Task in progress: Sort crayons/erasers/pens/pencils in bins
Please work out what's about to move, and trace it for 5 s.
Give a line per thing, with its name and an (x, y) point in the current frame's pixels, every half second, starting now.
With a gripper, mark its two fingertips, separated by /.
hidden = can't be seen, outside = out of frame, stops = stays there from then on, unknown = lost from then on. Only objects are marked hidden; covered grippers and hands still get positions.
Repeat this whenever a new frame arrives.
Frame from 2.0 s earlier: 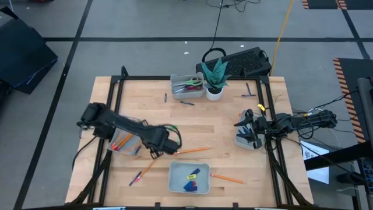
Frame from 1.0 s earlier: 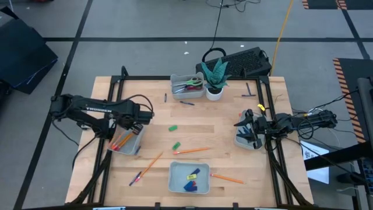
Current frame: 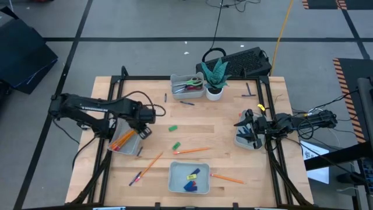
orange pencil: (149, 167) (149, 167) (149, 167) (149, 167) (149, 167) (153, 158) (141, 148) (123, 139) stops
dark blue crayon: (135, 178) (135, 178) (135, 178) (135, 178) (135, 178) (119, 168) (114, 164) (117, 164) stops
robot's left gripper: (139, 125)/(142, 129) (169, 147)/(169, 154) (158, 164)/(159, 173) (151, 160)/(154, 165) (151, 160)/(154, 164) (154, 159)/(154, 160) (144, 135)/(145, 136) (129, 130)/(130, 130) (131, 130)/(135, 134) (178, 143)/(179, 148) (189, 139)/(190, 144)

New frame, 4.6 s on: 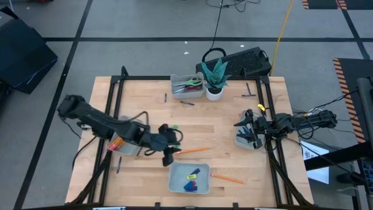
orange pencil: (192, 151) (192, 151) (192, 150) (190, 146) (188, 138) (192, 139) (193, 141) (191, 143) (185, 142) (177, 138) (127, 135)
green eraser: (176, 146) (176, 146) (176, 146) (176, 146) hidden hidden (175, 138) hidden hidden hidden (175, 138)
robot's left gripper: (181, 143)/(182, 149) (192, 139)/(193, 144) (199, 147)/(199, 152) (192, 144)/(192, 147) (192, 138)/(192, 139) (193, 131)/(193, 131) (189, 135)/(190, 138) (183, 142)/(186, 147) (182, 145)/(182, 146) (168, 141)/(169, 142) (120, 149)/(120, 149)

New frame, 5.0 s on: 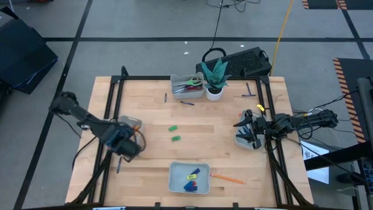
robot's left gripper: (120, 149)/(120, 149) (112, 146)/(113, 147) (114, 144)/(117, 146) (150, 140)/(153, 145) (175, 141)/(177, 151) (175, 140)/(176, 149) (169, 133)/(169, 142) (169, 134)/(170, 144) (171, 131)/(172, 141) (171, 132)/(172, 142) (177, 132)/(178, 142)

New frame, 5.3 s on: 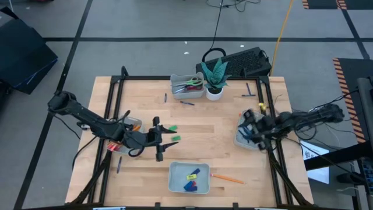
orange pencil: (228, 178) (228, 178) (228, 178) (228, 178) (228, 177) (220, 158) (209, 146) (204, 143) (195, 140) (167, 131) (144, 135)
robot's left gripper: (178, 132)/(179, 142) (178, 132)/(179, 142) (178, 132)/(179, 142) (177, 133)/(178, 142) (177, 133)/(179, 142) (180, 139)/(181, 149) (196, 141)/(196, 151) (200, 139)/(200, 146) (199, 139)/(199, 141) (164, 126)/(164, 127) (129, 131)/(130, 132)
robot's right gripper: (243, 136)/(239, 127) (213, 171)/(210, 162) (216, 178)/(215, 169) (216, 178)/(216, 174) (218, 172)/(218, 171) (216, 153)/(216, 153) (198, 144)/(198, 143) (195, 141)/(195, 140) (195, 143)/(195, 138) (207, 133)/(209, 124) (207, 129)/(210, 121)

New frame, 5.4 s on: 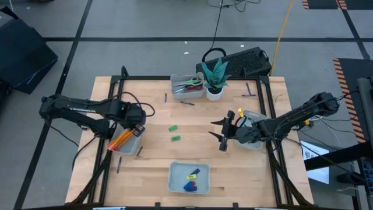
green eraser: (173, 128) (173, 128) (173, 128) hidden hidden hidden hidden (184, 164) (189, 176) stops
robot's left gripper: (133, 123)/(134, 125) (134, 127)/(139, 131) (171, 125)/(173, 132) (173, 125)/(176, 133) (174, 122)/(177, 129) (173, 128)/(174, 129) (179, 132)/(179, 134) (189, 167)/(188, 169) (192, 174)/(192, 177) (182, 145)/(184, 155) (175, 133)/(177, 141)
robot's right gripper: (209, 131)/(211, 123) (209, 131)/(211, 123) (199, 143)/(200, 135) (198, 147)/(198, 137) (198, 147)/(198, 137) (200, 146)/(200, 137) (213, 140)/(213, 130) (221, 141)/(220, 131) (223, 148)/(222, 138) (216, 146)/(215, 136) (211, 136)/(211, 127)

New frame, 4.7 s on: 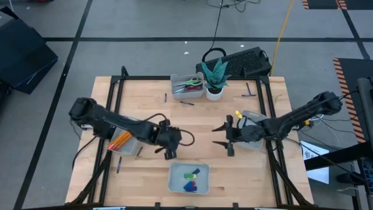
green eraser: hidden hidden hidden (175, 138) hidden hidden hidden (186, 167) stops
robot's left gripper: (176, 135)/(178, 144) (176, 135)/(178, 142) (175, 137)/(175, 141) (178, 136)/(178, 138) (191, 159)/(191, 161) (190, 174)/(190, 176) (185, 170)/(186, 179) (151, 151)/(156, 159) (146, 144)/(149, 152) (138, 144)/(139, 152) (136, 148)/(138, 156)
robot's right gripper: (212, 141)/(212, 131) (210, 136)/(211, 126) (210, 136)/(211, 126) (212, 134)/(213, 124) (214, 131)/(215, 122) (218, 156)/(216, 146) (216, 157)/(214, 147) (213, 152)/(211, 141) (212, 150)/(211, 140) (210, 145)/(210, 135) (210, 145)/(210, 135)

